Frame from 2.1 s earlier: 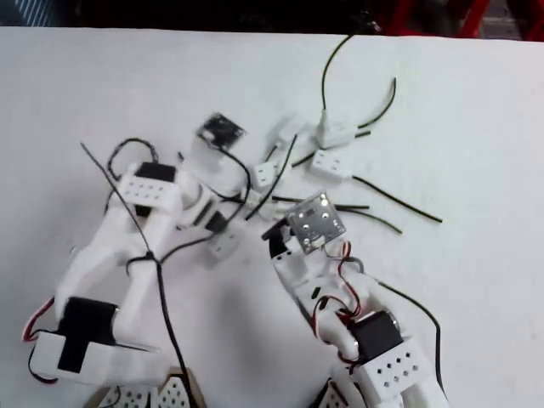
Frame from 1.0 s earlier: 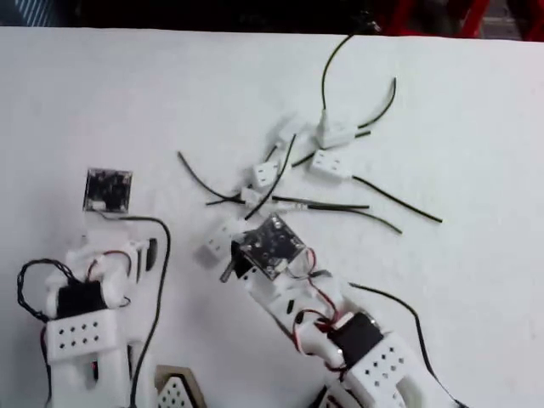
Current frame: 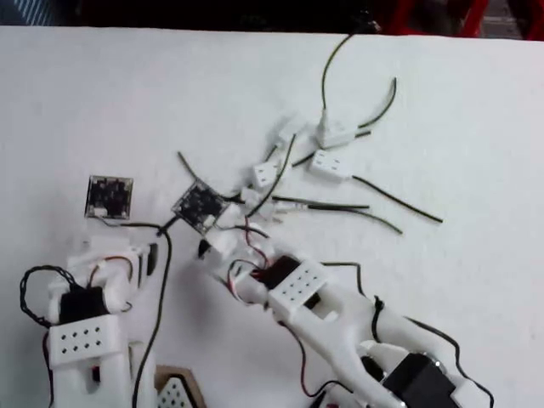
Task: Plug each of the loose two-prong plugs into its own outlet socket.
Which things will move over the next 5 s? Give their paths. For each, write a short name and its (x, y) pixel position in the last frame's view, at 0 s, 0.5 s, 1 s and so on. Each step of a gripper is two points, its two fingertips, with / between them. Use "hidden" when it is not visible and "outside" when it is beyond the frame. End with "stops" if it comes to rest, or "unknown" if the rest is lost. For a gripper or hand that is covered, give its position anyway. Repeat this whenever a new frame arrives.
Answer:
white socket block with inserted plug: (223, 240) (224, 238) (225, 237) (225, 236) (231, 236) (236, 236) (242, 233) stops
right gripper: (202, 250)/(232, 223) (201, 245)/(235, 218) (201, 243)/(237, 217) (204, 245)/(238, 219) (211, 246)/(241, 221) (217, 248)/(244, 225) (223, 248)/(247, 226) (225, 245)/(250, 224) (223, 247)/(248, 225) (225, 247)/(245, 227) (229, 249)/(248, 227)

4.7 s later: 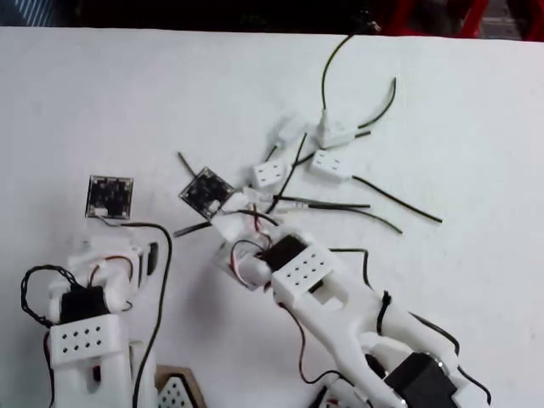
white socket block with inserted plug: (242, 235) (246, 232) (250, 228) (249, 208) (237, 160) (222, 131) (220, 149) stops
right gripper: (226, 247)/(245, 227) (231, 250)/(249, 227) (236, 253)/(254, 226) (233, 225)/(251, 202) (218, 166)/(238, 149) (206, 129)/(240, 102) (231, 147)/(279, 106) (284, 152)/(324, 132) (285, 182)/(321, 165) (269, 214)/(303, 194) (243, 218)/(278, 198)

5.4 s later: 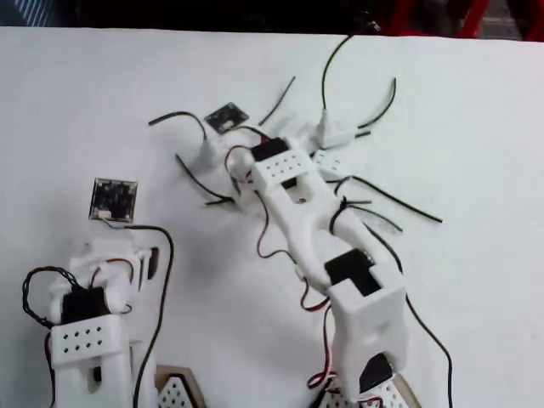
white two-prong plug with wire: hidden hidden (252, 231) (248, 240) (251, 250) (252, 256) stops
right gripper: (244, 208)/(277, 190) (245, 225)/(276, 207) (246, 241)/(275, 223) (242, 255)/(270, 234) (246, 264)/(274, 243) (244, 268)/(273, 246) (242, 268)/(271, 245) stops

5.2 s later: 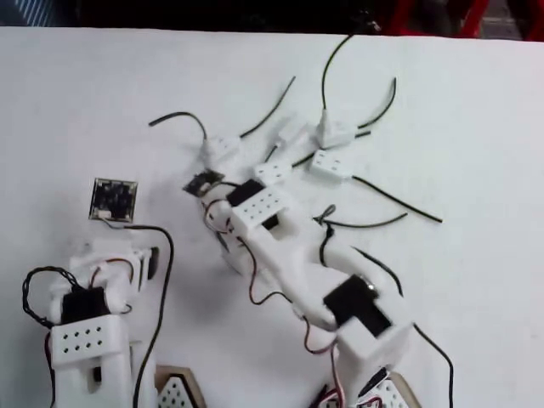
right gripper: (240, 271)/(269, 248) (239, 274)/(266, 250) (239, 277)/(264, 252) (238, 277)/(264, 252) (238, 278)/(264, 252) (239, 279)/(264, 254) (244, 278)/(268, 253) (245, 271)/(269, 248) (241, 270)/(265, 248) (238, 270)/(261, 250) (237, 272)/(256, 254)

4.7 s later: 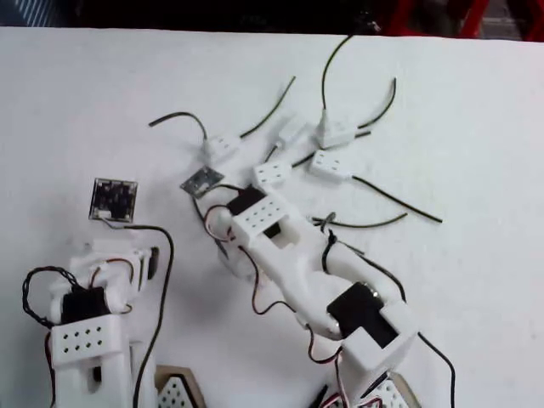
white two-prong plug with wire: (249, 259) (247, 260) (247, 260) (274, 255) (300, 250) (313, 248) (306, 249) (299, 250) stops
right gripper: (237, 270)/(260, 251) (237, 273)/(253, 257) (239, 270)/(252, 257) (266, 262)/(279, 252) (294, 255)/(307, 247) (307, 251)/(321, 244) (297, 254)/(312, 246) (288, 257)/(304, 247) stops

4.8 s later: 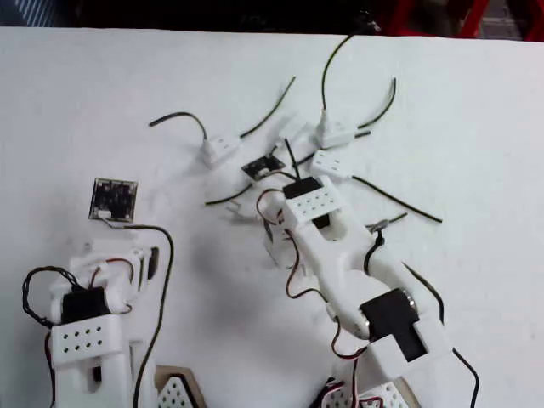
white two-prong plug with wire: (298, 250) (301, 248) (304, 246) (306, 244) (309, 244) (301, 245) (275, 251) (258, 252) (279, 236) (299, 220) (328, 206)
left gripper: (153, 259)/(143, 258) (153, 259)/(143, 258) (153, 259)/(143, 258) (153, 259)/(143, 258) (153, 259)/(143, 258) (163, 249)/(153, 248) (188, 225)/(180, 224) (210, 206)/(203, 205) (218, 209)/(211, 207) (227, 212)/(219, 210) (242, 194)/(233, 190)
right gripper: (288, 258)/(303, 247) (293, 256)/(308, 246) (296, 254)/(311, 245) (299, 252)/(313, 243) (302, 250)/(316, 241) (293, 251)/(307, 242) (267, 255)/(281, 247) (250, 255)/(263, 247) (270, 236)/(284, 231) (290, 218)/(305, 215) (318, 201)/(334, 200)

